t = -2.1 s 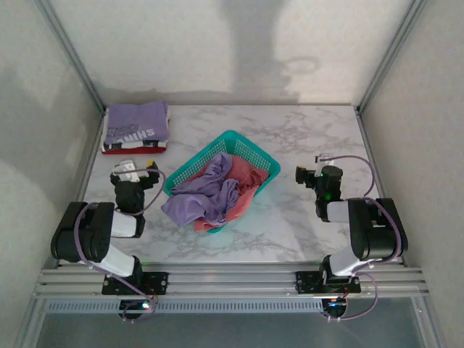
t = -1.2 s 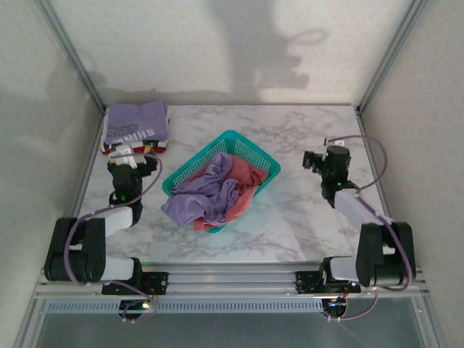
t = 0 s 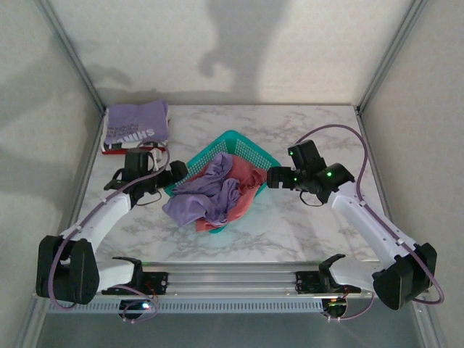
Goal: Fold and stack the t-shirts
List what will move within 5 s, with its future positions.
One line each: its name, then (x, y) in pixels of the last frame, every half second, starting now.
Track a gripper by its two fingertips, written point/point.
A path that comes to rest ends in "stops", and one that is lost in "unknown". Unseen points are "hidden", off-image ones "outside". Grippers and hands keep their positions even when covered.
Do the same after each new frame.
teal plastic basket: (223, 180) (262, 180) (288, 175) (310, 169) (327, 160) (334, 148) (336, 145) (336, 144) (337, 140) (339, 133) (339, 133)
purple t-shirt: (204, 193) (252, 197) (282, 193) (307, 186) (326, 175) (335, 159) (336, 156) (336, 154) (335, 144) (334, 137) (334, 137)
coral red t-shirt: (231, 190) (272, 189) (295, 184) (313, 179) (328, 169) (337, 153) (339, 150) (339, 149) (340, 143) (341, 136) (341, 136)
left gripper: (164, 168)/(183, 167) (230, 181)/(236, 184) (240, 170)/(248, 172) (236, 153)/(250, 151) (226, 145)/(243, 142) (206, 151)/(223, 149) (200, 152)/(216, 150) (198, 159)/(215, 157) (200, 162)/(217, 160) (205, 165)/(222, 164) (197, 169)/(215, 167)
right gripper: (269, 179)/(288, 181) (288, 174)/(305, 178) (299, 173)/(316, 179) (308, 174)/(327, 181) (316, 167)/(336, 175) (324, 151)/(344, 157) (329, 140)/(353, 150) (327, 157)/(357, 168) (325, 154)/(346, 158) (327, 140)/(349, 145) (331, 154)/(358, 162)

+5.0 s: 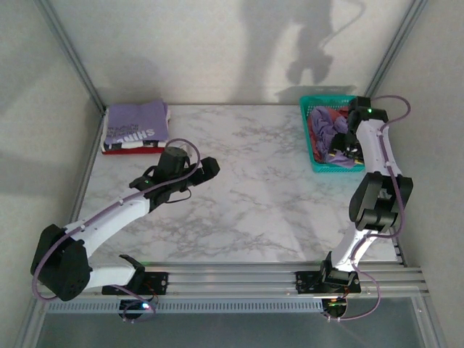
purple t-shirt: (334, 137) (303, 157) (272, 177) (241, 197) (231, 214) (229, 215) (229, 214) (225, 209) (216, 197) (206, 185) (208, 176)
left gripper: (197, 169)/(215, 167) (183, 166)/(202, 164) (168, 162)/(188, 160) (154, 159)/(175, 156) (171, 198)/(188, 197) (180, 207)/(196, 205) (188, 212)/(202, 209) (186, 202)/(198, 200) (168, 171)/(175, 171) (150, 141)/(153, 142) (144, 128)/(147, 129)
right gripper: (331, 154)/(358, 162) (303, 152)/(323, 158) (276, 151)/(288, 154) (249, 149)/(252, 150) (263, 185)/(283, 188) (270, 192)/(292, 196) (276, 195)/(298, 200) (279, 191)/(298, 196) (277, 177)/(288, 180) (276, 162)/(278, 165) (292, 153)/(294, 156)

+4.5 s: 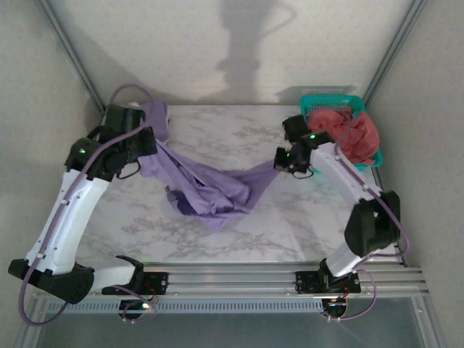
purple t-shirt: (206, 185) (208, 176) (211, 166) (211, 165) (212, 175) (215, 191) (216, 197) (216, 197) (223, 197) (232, 196) (235, 196)
left gripper: (150, 141)/(153, 142) (144, 128)/(147, 129) (138, 115)/(141, 117) (140, 115)/(143, 116) (147, 134)/(150, 136) (154, 162)/(157, 164) (157, 173)/(160, 175) (156, 177)/(159, 178) (165, 181)/(167, 182) (202, 176)/(205, 177) (217, 186)/(226, 188)
right gripper: (276, 162)/(278, 165) (292, 153)/(294, 156) (308, 144)/(310, 147) (308, 168)/(310, 171) (285, 198)/(294, 201) (256, 217)/(276, 223) (233, 233)/(257, 239) (237, 237)/(245, 241) (257, 209)/(260, 212) (294, 196)/(296, 199) (299, 192)/(301, 195)

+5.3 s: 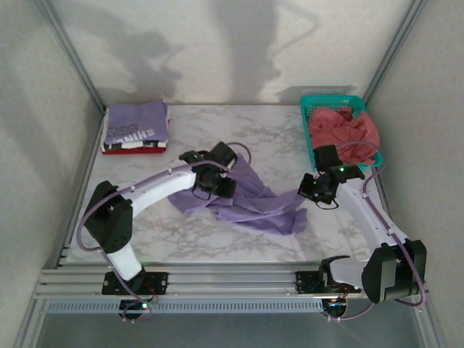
purple t-shirt: (236, 196) (236, 196) (248, 191) (248, 191) (252, 194) (252, 193) (252, 193) (252, 190) (253, 175) (250, 160) (229, 152)
left gripper: (218, 197)/(232, 200) (219, 205)/(225, 207) (203, 167)/(206, 168) (197, 181)/(211, 184) (245, 177)/(259, 181) (244, 184)/(254, 187) (243, 191)/(249, 194) (235, 188)/(239, 190) (202, 143)/(205, 145) (163, 101)/(166, 103) (101, 78)/(105, 81)
right gripper: (298, 191)/(300, 194) (301, 188)/(303, 191) (307, 181)/(310, 183) (309, 186)/(311, 189) (307, 184)/(310, 186) (307, 184)/(310, 187) (307, 185)/(310, 188) (311, 180)/(313, 183) (327, 154)/(330, 156) (345, 131)/(348, 133) (365, 126)/(369, 127)

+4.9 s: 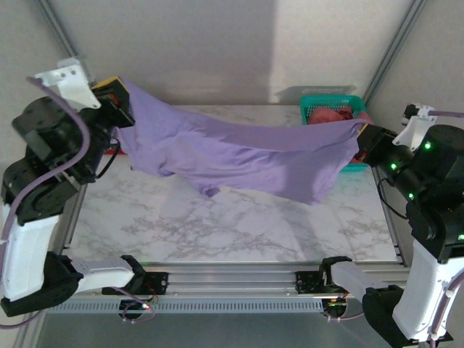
purple t-shirt: (233, 150) (210, 162) (199, 176) (209, 187) (219, 187) (220, 185) (221, 183) stops
left gripper: (116, 76)/(120, 79) (43, 87)/(47, 90) (11, 88)/(16, 91) (77, 87)/(82, 89) (153, 99)/(159, 100) (161, 100)/(174, 97) (164, 109)/(183, 104) (152, 153)/(173, 149) (143, 189)/(165, 183) (140, 206)/(158, 199) (137, 218)/(152, 213)
right gripper: (362, 124)/(366, 125) (374, 133)/(378, 134) (379, 136)/(383, 137) (353, 129)/(356, 131) (312, 124)/(317, 126) (297, 116)/(310, 118) (287, 121)/(306, 125) (296, 179)/(314, 187) (301, 221)/(318, 231) (300, 230)/(313, 238) (305, 229)/(311, 233)

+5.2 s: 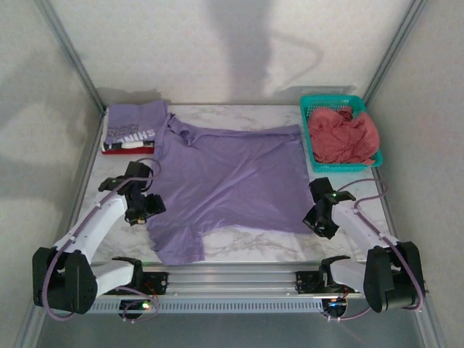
purple t-shirt: (226, 184) (226, 184) (226, 184) (226, 184) (226, 184) (227, 184) (228, 181) (227, 173) (226, 165) (225, 162) (225, 161)
left gripper: (136, 223)/(150, 218) (140, 232)/(157, 226) (142, 237)/(160, 230) (143, 238)/(160, 233) (154, 242)/(160, 239) (156, 234)/(159, 233) (153, 225)/(156, 223) (153, 202)/(159, 200) (153, 179)/(162, 176) (147, 168)/(162, 161) (141, 161)/(162, 152)
right gripper: (308, 228)/(311, 230) (309, 227)/(312, 229) (309, 226)/(312, 228) (309, 225)/(312, 228) (310, 225)/(312, 227) (311, 221)/(314, 223) (311, 212)/(314, 215) (307, 197)/(310, 199) (303, 181)/(306, 184) (300, 172)/(303, 174) (297, 166)/(300, 168)

